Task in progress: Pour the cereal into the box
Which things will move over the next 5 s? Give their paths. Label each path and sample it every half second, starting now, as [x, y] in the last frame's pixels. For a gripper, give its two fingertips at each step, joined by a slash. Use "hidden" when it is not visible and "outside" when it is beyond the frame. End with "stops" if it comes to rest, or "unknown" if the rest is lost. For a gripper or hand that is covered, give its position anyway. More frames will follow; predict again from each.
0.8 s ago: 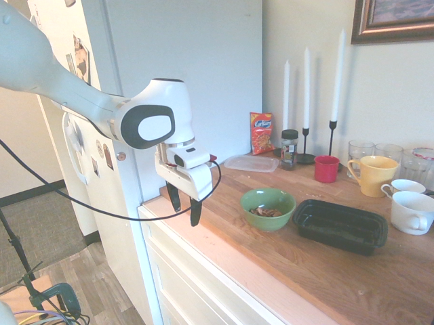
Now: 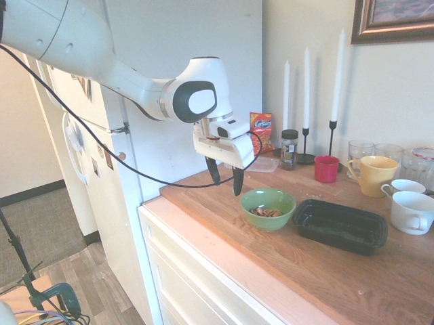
green bowl: [268, 209] [268, 209] [268, 209] [268, 209] [267, 209] [266, 208] [265, 204] [262, 185] [274, 170] [297, 175] [301, 183]
brown cereal pieces: [266, 213] [266, 213] [266, 213] [266, 213] [266, 213] [264, 213] [262, 211] [259, 193] [270, 179] [293, 186] [300, 195]
robot gripper: [218, 185]/[237, 196] [233, 186]/[251, 195] [240, 192]/[257, 201] [242, 200]/[259, 209] [242, 203]/[254, 212] [244, 204]/[251, 212] [244, 198]/[249, 205] [241, 178]/[246, 184] [252, 160]/[256, 165] [275, 158]/[279, 165] [285, 160]/[290, 167]

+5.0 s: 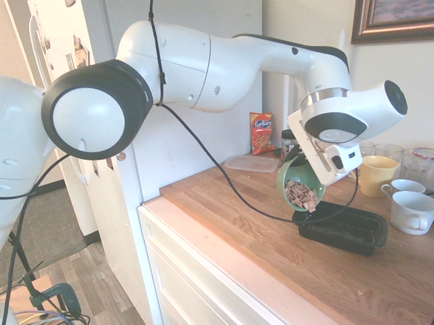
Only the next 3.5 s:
green bowl: [301, 183] [306, 181] [318, 182] [318, 170] [300, 167] [270, 180] [248, 191] [238, 193]
brown cereal pieces: [300, 195] [309, 206] [323, 221] [326, 224] stops
robot gripper: [285, 160]/[290, 167] [292, 156]/[299, 163] [309, 157]/[316, 166] [304, 146]/[310, 153] [280, 150]/[286, 156] [249, 173]/[254, 179] [228, 188]/[235, 194] [219, 191]/[226, 197]

